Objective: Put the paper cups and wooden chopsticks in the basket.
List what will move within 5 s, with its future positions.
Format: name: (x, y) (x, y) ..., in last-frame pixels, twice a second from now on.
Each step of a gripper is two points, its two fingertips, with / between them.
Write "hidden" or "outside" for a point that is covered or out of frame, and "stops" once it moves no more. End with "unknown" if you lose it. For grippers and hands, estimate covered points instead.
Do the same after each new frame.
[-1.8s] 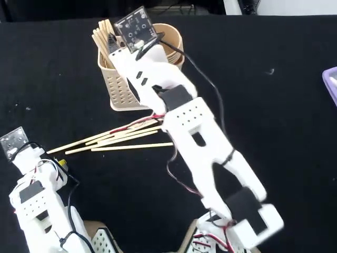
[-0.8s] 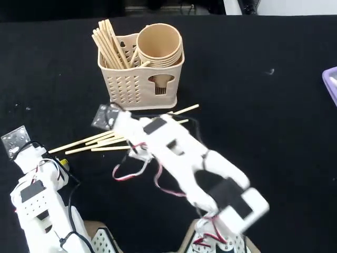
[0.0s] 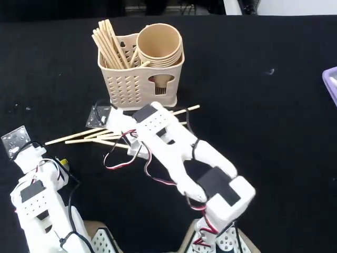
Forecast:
wooden chopstick: (113, 138) (113, 138) (114, 140) (131, 145) (137, 141) (137, 137) (137, 134) (136, 133) (136, 133) (133, 127) (94, 81)
wooden chopstick: (143, 130) (143, 130) (142, 132) (147, 143) (142, 130) (157, 141) (166, 141) (167, 141) (167, 141) (164, 141) (134, 110)
wooden chopstick: (140, 149) (136, 141) (140, 142) (156, 150) (162, 153) (163, 156) stops
right gripper: (135, 149)/(140, 134) (132, 142)/(136, 129) (132, 141)/(134, 132) (142, 148)/(145, 141) (134, 130)/(138, 124) (144, 143)/(149, 131) (147, 145)/(153, 132) (144, 140)/(151, 128) (146, 141)/(151, 132) (145, 135)/(148, 129) (109, 95)/(112, 91)

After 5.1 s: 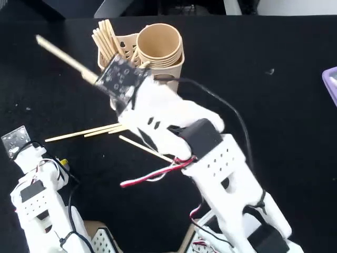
wooden chopstick: (84, 70) (98, 45) (109, 27) (110, 42) (111, 57) (112, 65) (113, 62) stops
wooden chopstick: (126, 102) (123, 71) (119, 47) (118, 52) (117, 57) stops
left gripper: (36, 164)/(39, 163) (36, 164)/(39, 163) (36, 164)/(39, 163) (36, 163)/(39, 162) (36, 162)/(39, 160) (42, 154)/(45, 154) (56, 138)/(60, 139) (71, 122)/(74, 124) (74, 117)/(77, 119) (59, 121)/(63, 123) (50, 119)/(54, 119)
right gripper: (100, 86)/(104, 81) (98, 46)/(105, 41) (107, 20)/(116, 17) (156, 56)/(166, 53) (205, 92)/(216, 89) (234, 118)/(245, 116) (232, 129)/(242, 128) (231, 140)/(240, 140) (230, 145)/(239, 144) stops

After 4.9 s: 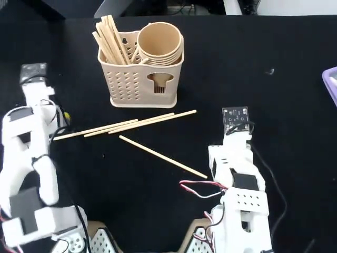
wooden chopstick: (92, 130) (95, 137) (98, 143) (100, 145) (101, 146) (104, 147) (108, 154) (111, 161) (114, 167) stops
wooden chopstick: (129, 125) (130, 127) (130, 130) (131, 131) (132, 132) (133, 134) (140, 142) (146, 151) (150, 156) (147, 151) (147, 151)
wooden chopstick: (153, 122) (153, 123) (153, 124) (154, 125) (154, 125) (154, 125) (159, 131) (164, 136) (168, 141) stops
wooden chopstick: (163, 157) (163, 157) (164, 159) (165, 161) (165, 161) (165, 162) (166, 166) (166, 170) (166, 173) stops
left gripper: (47, 116)/(51, 116) (59, 130)/(65, 130) (67, 133)/(77, 133) (76, 125)/(90, 125) (90, 129)/(105, 127) (98, 135)/(111, 133) (105, 138)/(115, 138) (112, 142)/(120, 142) (104, 142)/(111, 143) (51, 137)/(56, 137) (50, 156)/(54, 156)
right gripper: (230, 146)/(238, 145) (230, 146)/(238, 145) (230, 146)/(238, 145) (230, 146)/(238, 145) (230, 146)/(238, 145) (230, 146)/(238, 145) (230, 146)/(238, 145) (230, 146)/(238, 145) (227, 144)/(236, 143) (205, 140)/(213, 135) (147, 154)/(152, 144)

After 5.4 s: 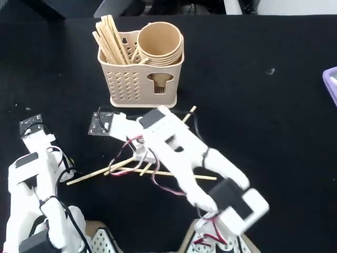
wooden chopstick: (114, 167) (114, 167) (114, 167) (107, 163) (106, 163) (106, 163) (106, 163) (106, 163) (115, 155) (120, 130) (99, 101)
wooden chopstick: (147, 151) (147, 151) (147, 151) (144, 149) (146, 147) (145, 147) (143, 149) (141, 151) (141, 150) (138, 137) (124, 114)
wooden chopstick: (168, 141) (168, 141) (168, 141) (171, 143) (171, 143) (170, 142) (169, 141) (168, 141) (180, 146) (208, 156) (233, 161)
left gripper: (46, 157)/(50, 156) (46, 157)/(50, 156) (46, 157)/(50, 156) (46, 157)/(50, 156) (46, 157)/(50, 156) (46, 157)/(50, 156) (46, 157)/(50, 156) (46, 157)/(50, 156) (44, 157)/(47, 156) (40, 158)/(43, 157) (38, 158)/(42, 157)
right gripper: (134, 156)/(137, 142) (134, 162)/(135, 147) (132, 163)/(132, 149) (128, 152)/(128, 144) (128, 143)/(129, 137) (127, 148)/(128, 139) (125, 157)/(127, 144) (124, 161)/(126, 148) (127, 154)/(128, 146) (126, 136)/(128, 131) (113, 112)/(115, 107)

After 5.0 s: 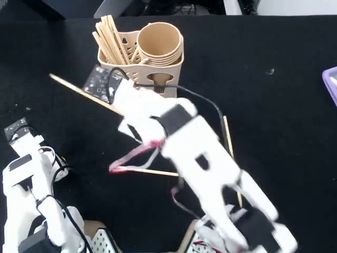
wooden chopstick: (99, 101) (102, 28) (112, 18) (113, 32) (111, 46) (109, 60) (109, 63) stops
wooden chopstick: (124, 114) (112, 48) (118, 34) (120, 44) (122, 48) (124, 51) stops
wooden chopstick: (233, 161) (233, 161) (233, 161) (233, 161) (233, 161) (233, 161) (234, 161) (222, 163) (202, 165) (182, 167) (171, 184)
right gripper: (113, 112)/(115, 107) (105, 41)/(112, 37) (105, 10)/(113, 7) (119, 36)/(130, 31) (169, 83)/(182, 79) (219, 130)/(233, 126) (229, 142)/(239, 139) (213, 147)/(219, 144) (185, 152)/(189, 149) (157, 158)/(159, 153) (150, 177)/(153, 164)

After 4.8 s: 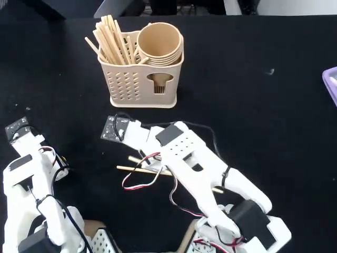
wooden chopstick: (176, 174) (169, 189) (169, 189) (169, 190) (168, 189) (168, 189) (168, 188) (168, 188) (168, 188) (168, 188) (167, 186)
wooden chopstick: (166, 173) (166, 173) (166, 173) (166, 173) (168, 174) (177, 181) (179, 183) stops
right gripper: (150, 167)/(153, 157) (151, 181)/(154, 167) (152, 184)/(155, 169) (154, 185)/(156, 170) (155, 178)/(157, 169) (162, 180)/(163, 174) (167, 190)/(169, 179) (170, 194)/(172, 184) (166, 189)/(169, 179) (166, 192)/(169, 181) (164, 188)/(167, 180)

